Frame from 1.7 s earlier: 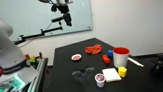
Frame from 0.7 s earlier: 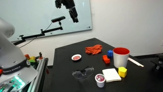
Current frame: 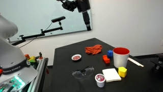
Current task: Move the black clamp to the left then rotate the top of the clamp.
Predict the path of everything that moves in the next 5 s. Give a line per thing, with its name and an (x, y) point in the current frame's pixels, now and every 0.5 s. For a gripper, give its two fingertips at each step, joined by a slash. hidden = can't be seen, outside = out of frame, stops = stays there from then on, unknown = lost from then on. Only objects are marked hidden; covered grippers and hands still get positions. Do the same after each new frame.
gripper: (90, 30)/(89, 29) (91, 35)/(90, 33) (106, 40)/(105, 36) (123, 44)/(121, 38) (130, 48)/(127, 41) (132, 53)/(128, 46) (156, 59)/(149, 49) (160, 64)/(152, 54) (151, 63)/(145, 53) (159, 64)/(150, 53) (162, 61)/(152, 52)

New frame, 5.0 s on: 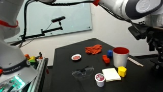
black clamp: (159, 64) (159, 64) (159, 64) (159, 64) (159, 64) (156, 62) (152, 61) stops
gripper: (162, 61)/(152, 52) outside/(153, 52) outside/(156, 52) outside/(157, 53) outside/(161, 56) outside/(158, 55) (159, 59)/(150, 55) outside/(152, 50) outside/(155, 47) outside/(152, 51) (160, 59)/(149, 51)

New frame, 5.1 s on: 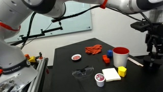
gripper: (158, 59)/(149, 52) (156, 59)/(150, 54) (158, 59)/(150, 54) (159, 60)/(149, 55) (158, 60)/(147, 55) (157, 60)/(146, 55) outside/(150, 49) outside/(154, 47) outside/(152, 50) outside/(150, 51) outside/(150, 51)

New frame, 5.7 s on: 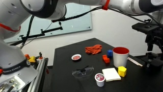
gripper: outside/(150, 52) (159, 60)/(147, 52) (156, 60)/(146, 53) (153, 60)/(147, 55) (154, 60)/(147, 55) (155, 60)/(145, 56) (154, 59)/(143, 55) (154, 54)/(142, 51) outside/(141, 46) outside/(147, 40) outside/(149, 31)

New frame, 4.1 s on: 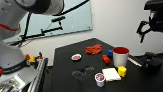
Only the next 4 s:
gripper: outside/(143, 43) outside/(148, 39) outside/(150, 26) (160, 17)/(139, 18) (147, 16)/(130, 17) (138, 21)/(123, 21) (124, 30)/(112, 28) (115, 34)/(105, 32) (113, 35)/(103, 33)

